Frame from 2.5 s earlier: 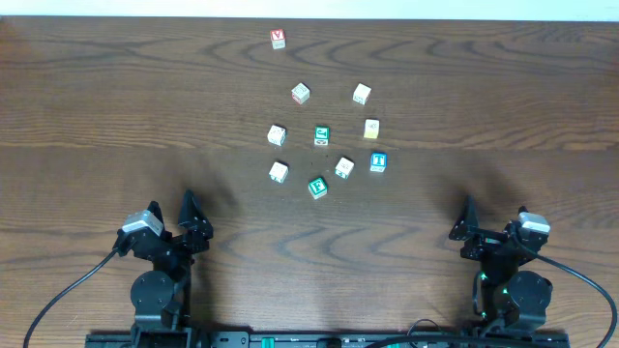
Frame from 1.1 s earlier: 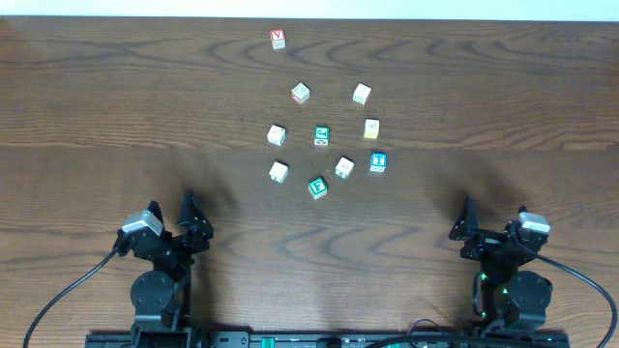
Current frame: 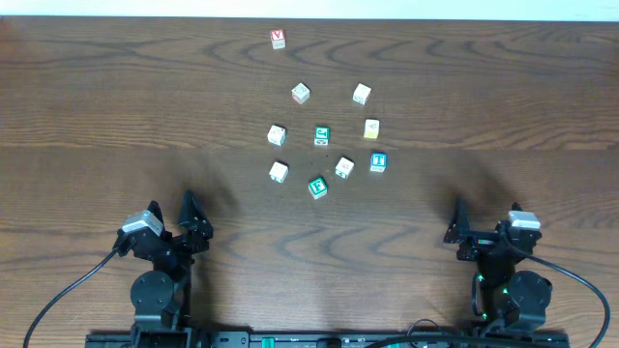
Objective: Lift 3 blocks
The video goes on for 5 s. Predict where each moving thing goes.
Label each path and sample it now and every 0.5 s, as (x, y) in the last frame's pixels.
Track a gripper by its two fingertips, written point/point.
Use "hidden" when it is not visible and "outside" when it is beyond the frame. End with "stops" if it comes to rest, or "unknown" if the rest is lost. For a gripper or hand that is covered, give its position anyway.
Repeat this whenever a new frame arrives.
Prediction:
robot's right gripper: (459, 200)/(511, 204) (445, 203)/(495, 200) (437, 203)/(486, 197) (414, 186)/(457, 180) (363, 170)/(405, 162) (358, 151)/(391, 153) (368, 153)/(389, 158) (375, 161)/(388, 164) (376, 169)/(385, 170) (350, 187)/(359, 187) (344, 195)/(371, 195)

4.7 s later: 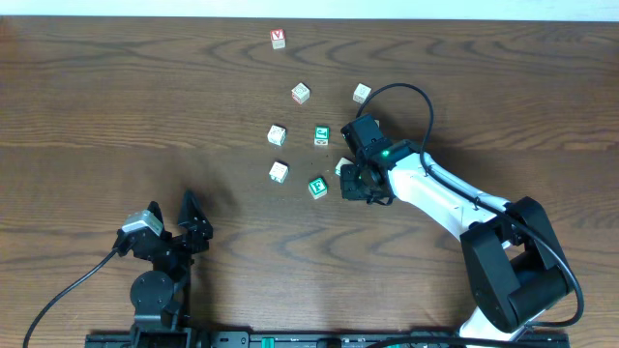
white picture block: (344, 167) (344, 167) (344, 167) (344, 168) (345, 175) (345, 183) (345, 190) (346, 191) (346, 191) (346, 191) hidden
robot's right gripper: (350, 190)/(360, 190) (343, 195)/(372, 194) (342, 154)/(345, 154) (343, 143)/(343, 143) (344, 157)/(344, 157) (338, 172)/(338, 172) (338, 170)/(338, 170) (349, 165)/(349, 165) (335, 175)/(335, 175) (332, 188)/(332, 188) (332, 200)/(332, 200)

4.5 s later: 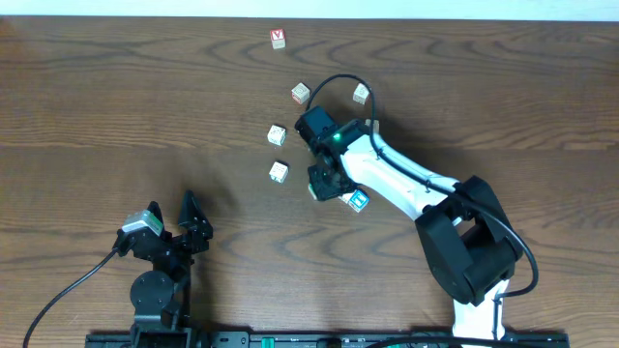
robot's left gripper: (156, 203)/(188, 192) (156, 203)/(188, 192) (156, 203)/(188, 192) (156, 203)/(188, 192) (156, 203)/(188, 192) (156, 203)/(188, 192) (156, 203)/(188, 192) (162, 201)/(194, 192) (214, 195)/(247, 194) (283, 197)/(301, 201) (281, 193)/(282, 193)
robot's right gripper: (332, 188)/(332, 188) (332, 200)/(332, 200) (343, 204)/(343, 204) (347, 202)/(347, 202) (343, 211)/(343, 211) (352, 227)/(352, 227) (372, 234)/(372, 234) (406, 165)/(406, 165) (430, 179)/(430, 179) (416, 199)/(416, 199) (399, 202)/(399, 202)

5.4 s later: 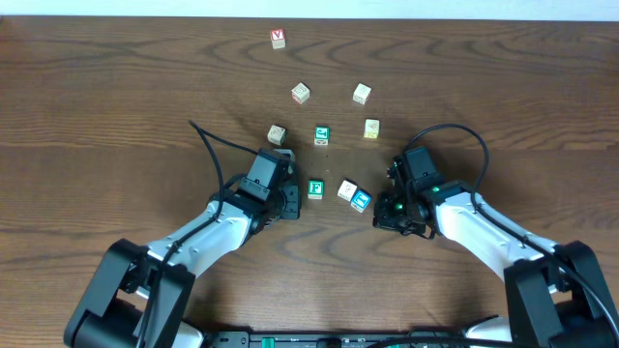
robot's left gripper: (290, 196)/(292, 196) (303, 189)/(304, 189) (305, 187)/(306, 187) (305, 187)/(306, 187) (312, 186)/(313, 186) stops
robot's right gripper: (378, 218)/(378, 218) (374, 213)/(374, 213) (369, 200)/(369, 200) (369, 197)/(369, 197) (370, 194)/(370, 194) (369, 181)/(369, 181) (362, 169)/(362, 169) (351, 176)/(351, 176) (345, 167)/(345, 167) (341, 176)/(341, 176) (342, 179)/(342, 179)

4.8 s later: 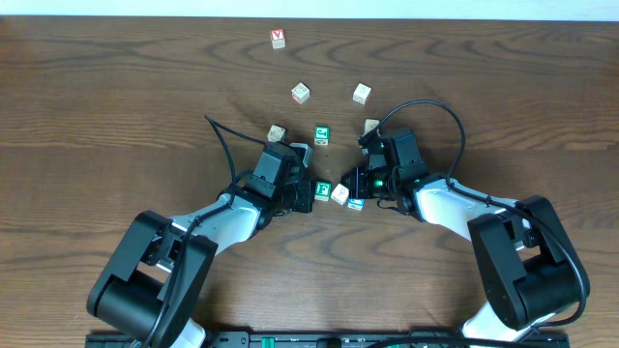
robot's right gripper: (342, 180)/(342, 180) (339, 179)/(339, 179) (340, 180)/(340, 180) (387, 183)/(387, 183) (371, 204)/(371, 204) (364, 200)/(364, 200) (361, 200)/(361, 200) (361, 198)/(361, 198) (365, 199)/(365, 199) (369, 220)/(369, 220) (362, 217)/(362, 217)

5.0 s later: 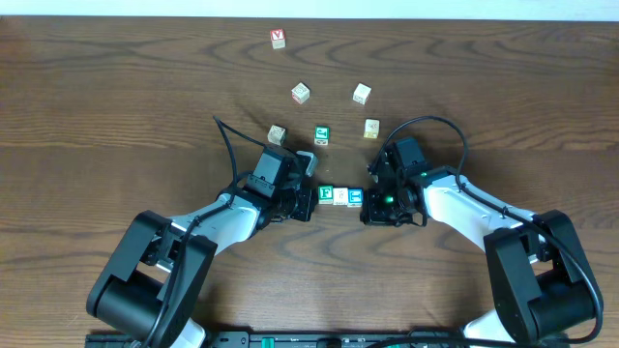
robot's left gripper: (316, 200)/(317, 200) (316, 200)/(317, 200) (315, 199)/(316, 199) (315, 199)/(316, 199) (314, 199)/(316, 200) (314, 199)/(316, 200) (314, 199)/(316, 200) (314, 199)/(316, 200) (302, 188)/(304, 188) (298, 173)/(299, 173) (310, 160)/(311, 160)
robot's right gripper: (362, 217)/(362, 217) (361, 212)/(361, 212) (353, 216)/(353, 216) (352, 212)/(352, 212) (362, 219)/(362, 219) (370, 198)/(370, 198) (366, 198)/(366, 198) (363, 201)/(363, 201) (374, 203)/(374, 203) (377, 198)/(377, 198) (377, 197)/(377, 197)

